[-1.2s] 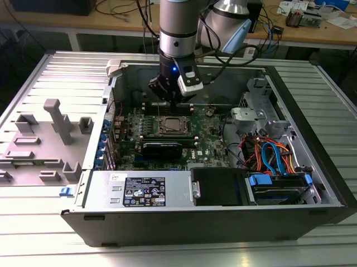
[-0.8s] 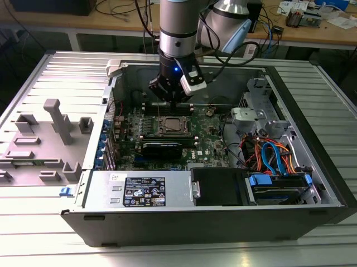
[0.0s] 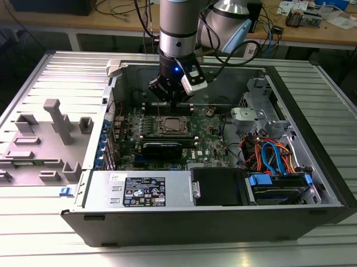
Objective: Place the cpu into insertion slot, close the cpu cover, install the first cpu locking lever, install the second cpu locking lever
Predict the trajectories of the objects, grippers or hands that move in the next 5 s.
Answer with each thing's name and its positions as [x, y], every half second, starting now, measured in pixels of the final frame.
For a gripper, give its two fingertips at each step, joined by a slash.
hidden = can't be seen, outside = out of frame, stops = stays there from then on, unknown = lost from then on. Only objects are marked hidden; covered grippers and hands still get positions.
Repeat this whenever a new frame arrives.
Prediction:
gripper: [173, 112]/[173, 112] [173, 112]/[173, 112] [173, 112]/[173, 112] [173, 112]/[173, 112] [173, 112]/[173, 112] [173, 112]/[173, 112] [173, 112]/[173, 112] [172, 112]/[172, 112] [169, 112]/[169, 112] [166, 112]/[165, 112] [163, 112]/[163, 112]

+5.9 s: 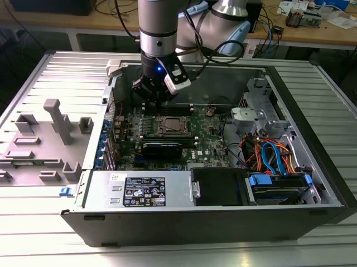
metal cpu locking lever: [158, 110] [158, 110] [158, 110] [158, 110] [158, 110] [158, 110] [158, 110] [158, 110] [159, 110] [164, 110] [169, 111]
gripper: [159, 112]/[158, 112] [158, 112]/[158, 112] [154, 112]/[154, 112] [153, 110]/[153, 110] [153, 109]/[153, 109] [153, 107]/[153, 107] [153, 106]/[153, 106] [153, 103]/[153, 103] [154, 103]/[154, 103] [159, 103]/[159, 103] [161, 103]/[160, 103]

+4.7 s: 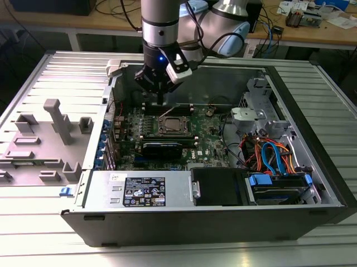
gripper: [160, 103]/[160, 103] [161, 103]/[160, 104] [161, 104]/[160, 104] [161, 104]/[161, 104] [163, 104]/[162, 104] [164, 104]/[164, 104] [165, 105]/[165, 105] [165, 105]/[165, 105] [165, 107]/[165, 107] [166, 109]/[166, 109] [167, 110]/[167, 110]

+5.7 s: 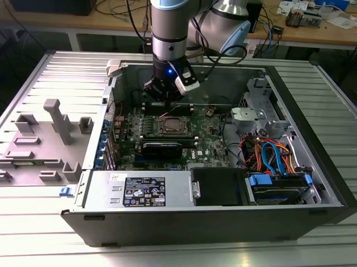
gripper: [167, 111]/[167, 111] [167, 111]/[167, 111] [169, 110]/[168, 110] [170, 109]/[170, 109] [175, 110]/[174, 110] [176, 112]/[175, 112] [177, 113]/[177, 113] stops

